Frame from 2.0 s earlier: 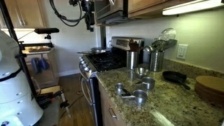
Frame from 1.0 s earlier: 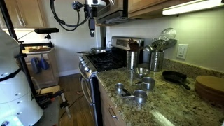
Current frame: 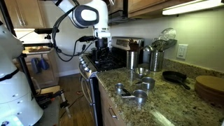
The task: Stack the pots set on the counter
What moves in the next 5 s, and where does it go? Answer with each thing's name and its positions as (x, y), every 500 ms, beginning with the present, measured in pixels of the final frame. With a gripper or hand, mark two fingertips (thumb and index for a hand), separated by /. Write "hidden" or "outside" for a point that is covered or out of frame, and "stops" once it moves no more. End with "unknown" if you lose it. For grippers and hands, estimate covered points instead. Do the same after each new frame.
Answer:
small steel pot with black handle: (121, 89) (121, 89) (121, 89) (121, 89) (121, 89) (121, 89) (121, 89) (121, 88) (121, 85) (124, 84) (127, 82)
gripper: (99, 66)/(106, 62) (103, 76)/(113, 72) (108, 85)/(120, 82) (114, 86)/(125, 82) (114, 86)/(126, 83) (114, 89)/(126, 86) (116, 91)/(124, 89) (116, 91)/(124, 89) (117, 88)/(124, 86) (119, 85)/(128, 82) (122, 86)/(132, 83)

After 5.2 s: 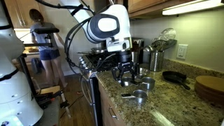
small steel pot with black handle: (128, 82) (132, 85) (137, 88) (139, 93) (141, 94) (142, 94) (143, 94) stops
human hand on the left: outside outside (25, 56)/(24, 57) (26, 58)/(24, 59) (26, 58)/(25, 59) (26, 58)/(25, 60) (26, 59)/(26, 61) (27, 60)/(26, 62) (31, 62)/(31, 64) (32, 63)/(33, 65) (32, 63)/(33, 65)
gripper: (123, 86)/(133, 83) (126, 90)/(135, 88) (132, 92)/(141, 89) (133, 97)/(143, 95) (135, 98)/(145, 95) (138, 98)/(148, 95) (136, 97)/(151, 92) (136, 97)/(149, 91) (134, 98)/(145, 91) (136, 98)/(145, 90) (137, 98)/(146, 90)

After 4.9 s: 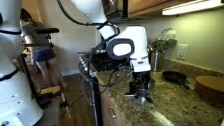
small steel pot with black handle: (145, 95) (145, 95) (145, 94) (144, 94) (144, 93) (142, 91) (138, 86) (136, 80) (140, 73) (145, 67) (145, 73)
medium steel pot with black handle: (141, 96) (141, 96) (142, 95) (141, 94) (140, 94) (139, 92) (135, 87) (133, 81) (138, 75) (142, 69) (142, 74)
human hand on the left: (32, 63)/(33, 65) (32, 63)/(34, 65) (31, 63)/(32, 65) (40, 62)/(41, 64) (48, 61)/(49, 63) (53, 61)/(55, 62) outside outside outside outside outside
gripper: (137, 98)/(146, 90) (137, 98)/(146, 90) (139, 98)/(148, 90) (140, 100)/(148, 91) (141, 100)/(149, 93) (137, 95)/(143, 88) (133, 88)/(138, 81) (133, 85)/(137, 78) (139, 74)/(141, 68) (145, 69)/(146, 63) (147, 75)/(148, 69)

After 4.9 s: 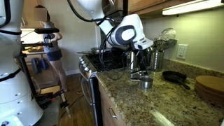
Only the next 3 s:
small steel pot with black handle: (144, 72) (147, 75) (147, 78) (147, 81) stops
medium steel pot with black handle: (142, 74) (144, 77) (144, 79) (145, 82) stops
gripper: (147, 74)/(148, 68) (147, 78)/(149, 72) (148, 79)/(149, 73) (147, 81)/(149, 73) (147, 79)/(149, 72) (134, 72)/(135, 67) (121, 67)/(119, 64)

